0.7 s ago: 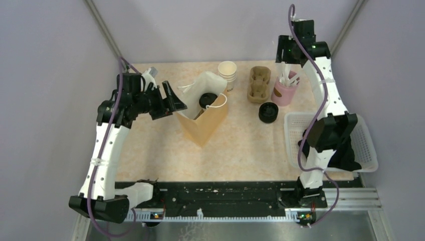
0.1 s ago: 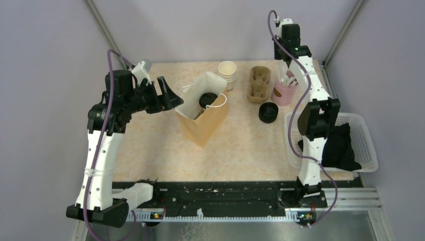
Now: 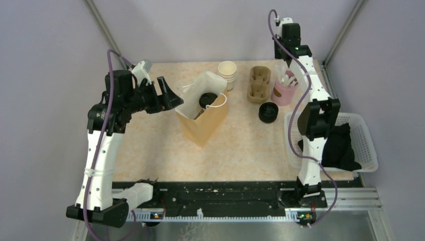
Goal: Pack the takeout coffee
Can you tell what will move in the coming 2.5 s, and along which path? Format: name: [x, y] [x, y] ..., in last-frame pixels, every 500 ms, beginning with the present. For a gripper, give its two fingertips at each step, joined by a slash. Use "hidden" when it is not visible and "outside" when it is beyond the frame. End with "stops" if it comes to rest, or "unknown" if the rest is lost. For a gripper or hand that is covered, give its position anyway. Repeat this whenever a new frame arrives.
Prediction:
white wrapped straw: [283, 74] [256, 50] [232, 36] [220, 62] [208, 88] [199, 107]
robot's left gripper: [167, 104]/[182, 100] [167, 105]/[181, 101] [165, 113]/[176, 109] [164, 117]/[173, 113] [153, 104]/[166, 101] [141, 84]/[157, 84]
robot's right gripper: [279, 53]/[279, 53] [294, 29]/[294, 29] [226, 21]/[226, 21] [190, 76]/[194, 74] [238, 58]/[261, 53] [311, 96]/[331, 91]

